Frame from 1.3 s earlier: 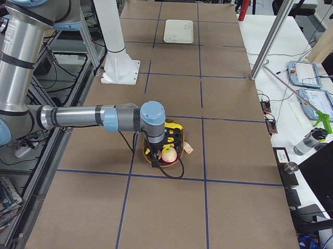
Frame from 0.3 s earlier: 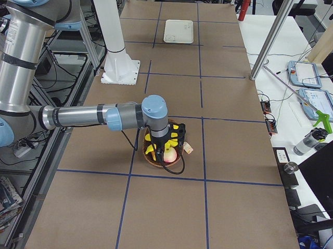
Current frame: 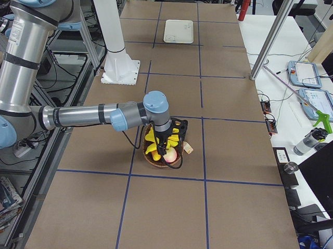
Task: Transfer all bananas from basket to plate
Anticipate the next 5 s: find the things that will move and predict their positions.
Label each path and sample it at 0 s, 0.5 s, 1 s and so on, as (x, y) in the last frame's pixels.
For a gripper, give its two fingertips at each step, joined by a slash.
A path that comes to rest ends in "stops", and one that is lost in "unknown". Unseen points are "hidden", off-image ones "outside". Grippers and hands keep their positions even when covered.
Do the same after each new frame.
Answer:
yellow banana: (159, 137) (159, 137) (159, 137) (159, 137) (159, 137) (158, 137) (153, 135) (144, 132) (153, 125) (162, 118) (171, 105)
yellow banana: (167, 127) (167, 127) (167, 127) (167, 127) (167, 127) (167, 127) (164, 127) (159, 128) stops
curved yellow banana: (166, 135) (166, 135) (166, 135) (166, 135) (166, 135) (166, 135) (162, 135) (157, 135) stops
long yellow banana: (161, 146) (161, 146) (161, 146) (161, 146) (161, 146) (161, 146) (158, 146) (152, 146) stops
wicker fruit basket: (163, 143) (163, 143) (163, 143) (163, 143) (163, 143) (163, 143) (160, 143) (155, 144) stops
pink apple: (169, 155) (169, 155) (169, 155) (169, 155) (169, 155) (169, 155) (165, 155) (159, 156) stops
orange mango: (156, 154) (156, 154) (156, 154) (156, 154) (156, 154) (156, 154) (152, 154) (146, 154) stops
robot's left gripper: outside outside outside outside outside outside outside outside outside outside/(182, 0) outside/(190, 3)
robot's right gripper: (169, 136)/(165, 153) (171, 132)/(165, 146) (168, 135)/(161, 148) (166, 135)/(160, 147) (166, 137)/(163, 145) (166, 139)/(163, 144) (158, 137)/(156, 143) (151, 131)/(150, 138) (157, 123)/(156, 130) (170, 114)/(169, 121) (179, 101)/(178, 108)

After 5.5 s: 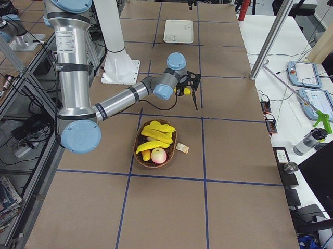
yellow banana: (179, 91) (180, 76) (178, 66) (176, 60) (175, 58) (174, 55) (173, 53) (173, 53) (174, 52) (175, 51) (181, 49)
robot's left gripper: (195, 6)/(191, 10) (192, 24)/(187, 26) (181, 38)/(176, 37) (173, 45)/(166, 43) (171, 49)/(164, 47) (172, 51)/(165, 49) (169, 53)/(163, 51) (167, 55)/(162, 53) (166, 55)/(163, 54) (168, 54)/(165, 53) (175, 53)/(173, 53)
robot's right gripper: (185, 89)/(182, 95) (186, 72)/(184, 77) (185, 64)/(183, 70) (184, 58)/(182, 64) (181, 56)/(180, 61) (178, 55)/(176, 60) (179, 53)/(177, 59) (179, 53)/(177, 59) (181, 52)/(179, 59) (184, 50)/(180, 62) (187, 55)/(182, 67)

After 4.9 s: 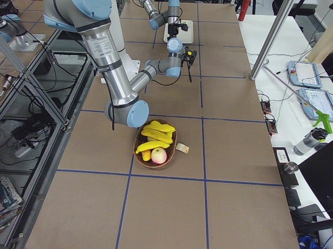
yellow banana: (180, 50) (184, 40) (188, 29) (185, 20) (182, 18) (180, 20) (179, 21) (180, 21) (182, 21) stops
robot's left gripper: (174, 53)/(172, 53) (183, 47)/(181, 48) (185, 32)/(185, 34) (182, 21)/(182, 23) (180, 20)/(179, 23) (177, 23)/(176, 25) (175, 23)/(174, 25) (177, 22)/(176, 24) (179, 22)/(178, 24) (181, 20)/(179, 23) (182, 15)/(180, 18)
robot's right gripper: (186, 54)/(182, 66) (189, 63)/(184, 74) (184, 73)/(181, 83) (180, 93)/(179, 104) (178, 111)/(180, 124) (177, 115)/(179, 128) stops

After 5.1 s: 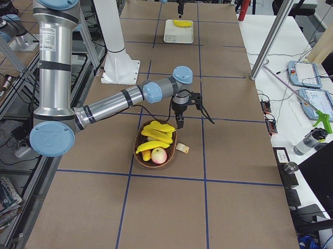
yellow banana: (159, 128) (159, 128) (159, 128) (159, 128) (159, 128) (159, 128) (159, 128) (159, 127) (160, 126) (160, 124) (166, 109)
robot's right gripper: (176, 115)/(178, 128) (167, 115)/(168, 128) (165, 114)/(164, 128) (162, 115)/(160, 126) (159, 116)/(156, 126) (159, 117)/(157, 126) (158, 120)/(155, 129) (157, 122)/(155, 130) (157, 123)/(156, 128) (158, 122)/(156, 127) (159, 113)/(157, 118)

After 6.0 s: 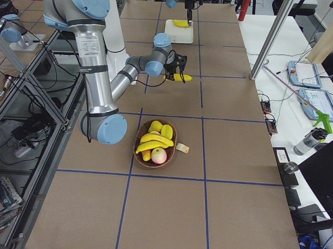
yellow banana: (178, 78) (176, 65) (173, 60) (171, 56) (171, 53) (171, 53) (171, 53) (172, 53) (175, 51) (177, 45) (179, 36)
robot's left gripper: (189, 25)/(190, 27) (185, 36)/(187, 36) (181, 46)/(183, 46) (177, 51)/(179, 52) (175, 54)/(177, 54) (175, 56)/(177, 56) (176, 56)/(177, 56) (176, 56)/(177, 56) (179, 54)/(180, 55) (185, 47)/(186, 48) (184, 36)/(186, 37)
robot's right gripper: (175, 75)/(173, 80) (173, 62)/(172, 67) (169, 57)/(167, 62) (168, 54)/(166, 58) (167, 52)/(166, 57) (167, 52)/(166, 57) (167, 52)/(166, 57) (168, 48)/(165, 58) (172, 48)/(168, 60) (176, 64)/(173, 74) (179, 78)/(176, 89)

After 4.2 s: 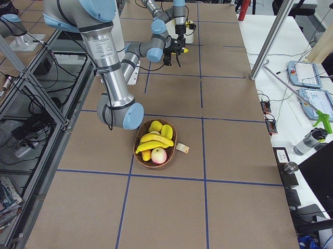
yellow banana: (176, 50) (178, 41) (179, 34) (181, 31) (182, 28) stops
robot's left gripper: (181, 52)/(183, 53) (186, 41)/(187, 42) (183, 33)/(184, 35) (185, 26)/(186, 27) (188, 23)/(188, 25) (187, 24)/(188, 26) (185, 22)/(187, 26) stops
robot's right gripper: (174, 54)/(170, 65) (178, 70)/(175, 80) (179, 86)/(177, 96) (178, 99)/(178, 110) (178, 102)/(178, 113) (178, 102)/(178, 114) (178, 102)/(178, 113) (177, 104)/(178, 115) (166, 115)/(167, 128) (160, 128)/(161, 141) (155, 128)/(157, 140)

